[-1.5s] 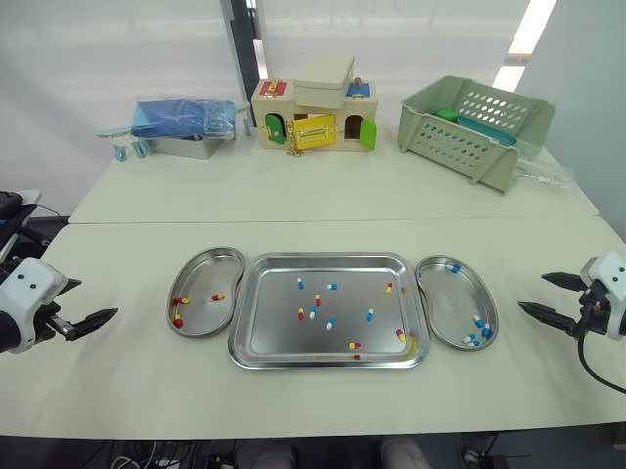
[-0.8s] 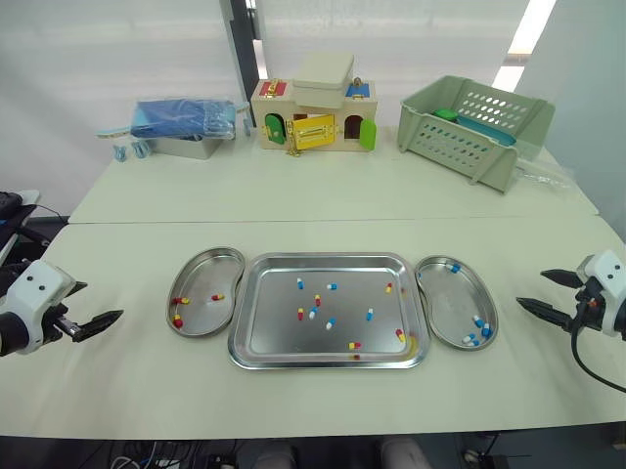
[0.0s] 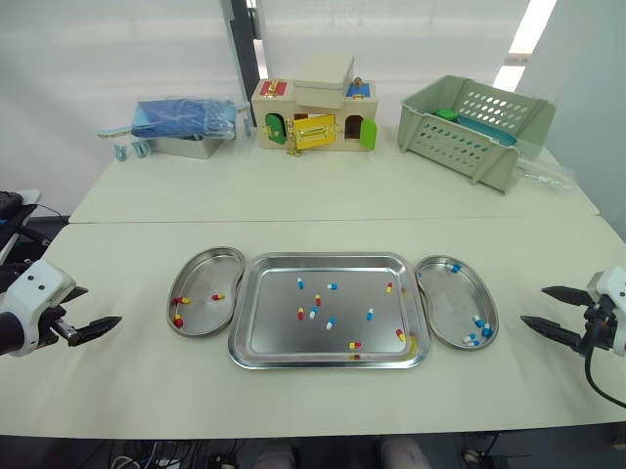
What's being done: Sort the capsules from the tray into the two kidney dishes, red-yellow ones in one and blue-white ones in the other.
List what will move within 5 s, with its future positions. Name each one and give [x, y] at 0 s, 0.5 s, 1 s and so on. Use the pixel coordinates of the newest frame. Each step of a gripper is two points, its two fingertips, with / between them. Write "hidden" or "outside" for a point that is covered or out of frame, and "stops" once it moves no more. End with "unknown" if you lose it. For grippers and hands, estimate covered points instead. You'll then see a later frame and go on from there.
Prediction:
red-yellow capsule: [300, 314] [302, 313] [304, 313] [306, 313] [307, 314] [308, 314] [308, 314] [300, 314] [274, 309] [240, 302] [216, 308]
left gripper: [89, 290]/[122, 318] [164, 291]/[185, 324] [240, 292]/[247, 331] [301, 293]/[299, 336] [307, 298]/[306, 336] [310, 305]/[311, 325] [312, 304]/[312, 323] [302, 310]/[301, 319] [276, 305]/[275, 314] [238, 294]/[241, 305] [207, 287]/[216, 304]
right gripper: [541, 289]/[519, 317] [505, 313]/[484, 349] [468, 336]/[448, 381] [440, 354]/[420, 406] [444, 351]/[423, 402] [447, 350]/[424, 400] [450, 347]/[425, 393] [445, 347]/[421, 395] [438, 354]/[418, 407] [427, 355]/[414, 414] [423, 352]/[414, 412]

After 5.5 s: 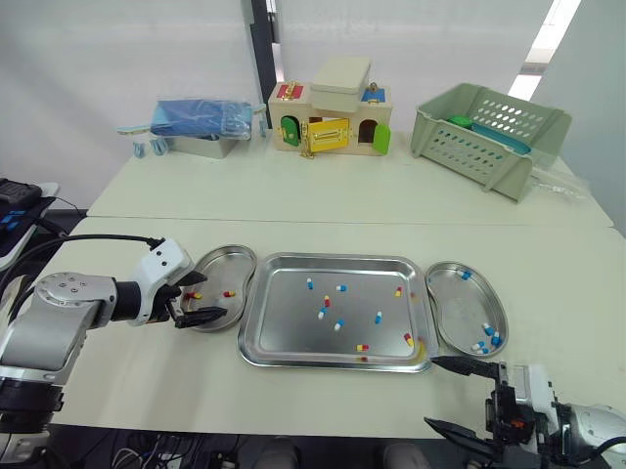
red-yellow capsule: hidden [223, 310] [223, 310] [223, 310] [223, 311] [224, 314] [220, 315] [216, 315] stops
left gripper: [208, 278]/[228, 311] [111, 294]/[142, 320] [139, 312]/[171, 345] [167, 330]/[201, 370] [193, 345]/[229, 390] [212, 350]/[254, 392] [209, 358]/[256, 394] [198, 362]/[247, 394] [191, 362]/[241, 392] [188, 362]/[239, 392] [183, 362]/[235, 388]
right gripper: [429, 359]/[424, 418] [534, 317]/[517, 354] [537, 306]/[519, 339] [540, 296]/[520, 325] [544, 287]/[523, 313] [552, 284]/[530, 311] [492, 254]/[479, 290] [392, 248]/[382, 285] [296, 269]/[281, 300] [300, 278]/[295, 292] [300, 279]/[296, 290]

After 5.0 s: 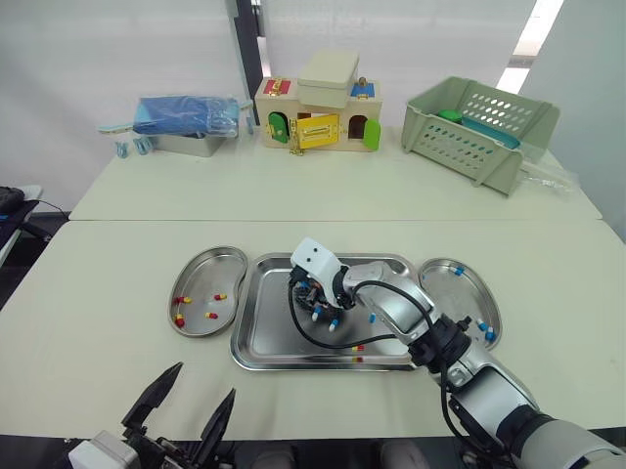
red-yellow capsule: [211, 316] [210, 316] [223, 310] [221, 312] [223, 311] [223, 311] [223, 311] [222, 312] [219, 314] [220, 313] [224, 311]
blue-white capsule: [303, 284] hidden [351, 286] [454, 299] [462, 301] [466, 305] [465, 315] [465, 316] [462, 314] [462, 314] hidden
left gripper: [183, 362]/[235, 388] [183, 362]/[235, 389] [226, 359]/[265, 410] [254, 358]/[283, 425] [254, 353]/[284, 418] [250, 344]/[283, 403] [228, 334]/[264, 387] [120, 290]/[168, 318] [57, 303]/[104, 327] [80, 306]/[123, 332] [161, 328]/[202, 363]
right gripper: [300, 279]/[296, 290] [298, 281]/[296, 291] [352, 282]/[351, 290] [455, 295]/[452, 302] [462, 298]/[459, 304] [468, 296]/[460, 309] [485, 285]/[465, 319] [536, 283]/[515, 317] [555, 300]/[533, 329] [534, 302]/[514, 332] [434, 290]/[419, 328]

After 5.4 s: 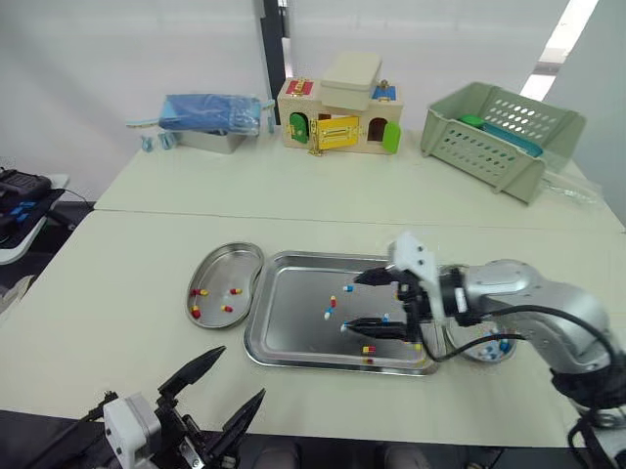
red-yellow capsule: [227, 309] [214, 316] [214, 316] [214, 314] [214, 314] [215, 313] [221, 310] stops
blue-white capsule: [328, 313] [321, 316] [320, 316] [319, 316] [319, 316] [319, 316] [339, 306] [455, 307] [469, 311] [457, 331] [456, 332]
left gripper: [226, 346]/[265, 388] [223, 354]/[273, 393] [220, 355]/[271, 390] [217, 351]/[268, 386] [216, 349]/[267, 383] [217, 350]/[267, 383] [264, 340]/[308, 393] [269, 342]/[298, 406] [268, 349]/[295, 413] [264, 347]/[292, 409] [224, 325]/[259, 373]
right gripper: [353, 280]/[343, 324] [323, 294]/[305, 336] [322, 304]/[313, 330] [320, 307]/[311, 333] [318, 310]/[312, 327] [318, 311]/[313, 323] [337, 299]/[334, 312] [453, 300]/[447, 311] [467, 306]/[461, 315] [474, 301]/[451, 333] [498, 290]/[477, 323]

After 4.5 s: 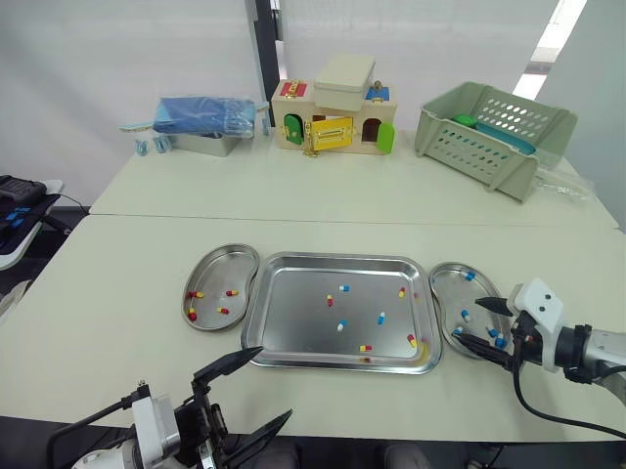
left gripper: [264, 347]/[292, 409] [224, 325]/[259, 373] [176, 319]/[211, 361] [129, 312]/[163, 349] [81, 306]/[114, 337] [188, 280]/[206, 323] [299, 279]/[304, 323] [312, 286]/[318, 325] [321, 283]/[329, 321] [327, 290]/[332, 311] [322, 294]/[325, 305]
right gripper: [474, 301]/[451, 333] [498, 290]/[477, 323] [520, 301]/[500, 334] [542, 311]/[523, 346] [564, 321]/[546, 357] [501, 358]/[486, 405] [444, 366]/[421, 416] [440, 366]/[413, 413] stops

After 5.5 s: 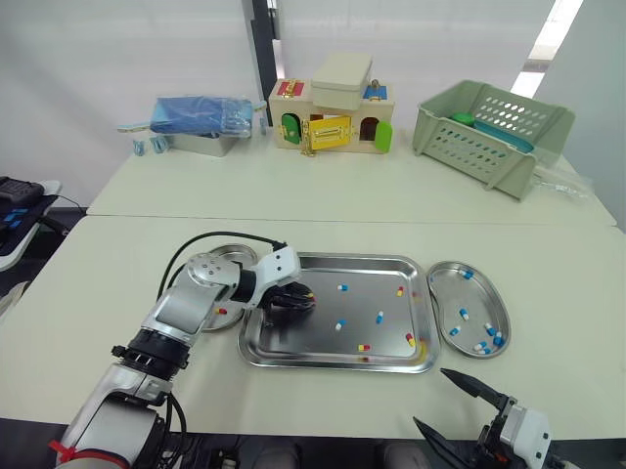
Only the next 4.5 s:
red-yellow capsule: [311, 297] [249, 292] [216, 292] [212, 295] [209, 297] [212, 295] [208, 298] [217, 293] [211, 298] [206, 301]
left gripper: [312, 292]/[315, 303] [249, 288]/[252, 297] [216, 287]/[221, 297] [184, 279]/[200, 299] [132, 281]/[161, 309] [77, 301]/[113, 325] [114, 317]/[142, 352] [193, 373]/[225, 428] [228, 378]/[262, 436] [233, 365]/[273, 412]
right gripper: [439, 368]/[413, 416] [427, 364]/[410, 422] [420, 359]/[406, 418] [442, 348]/[428, 402] [483, 333]/[467, 378] [565, 320]/[541, 349] [564, 315]/[544, 345] [489, 283]/[480, 321] [381, 281]/[366, 320] [348, 293]/[331, 334]

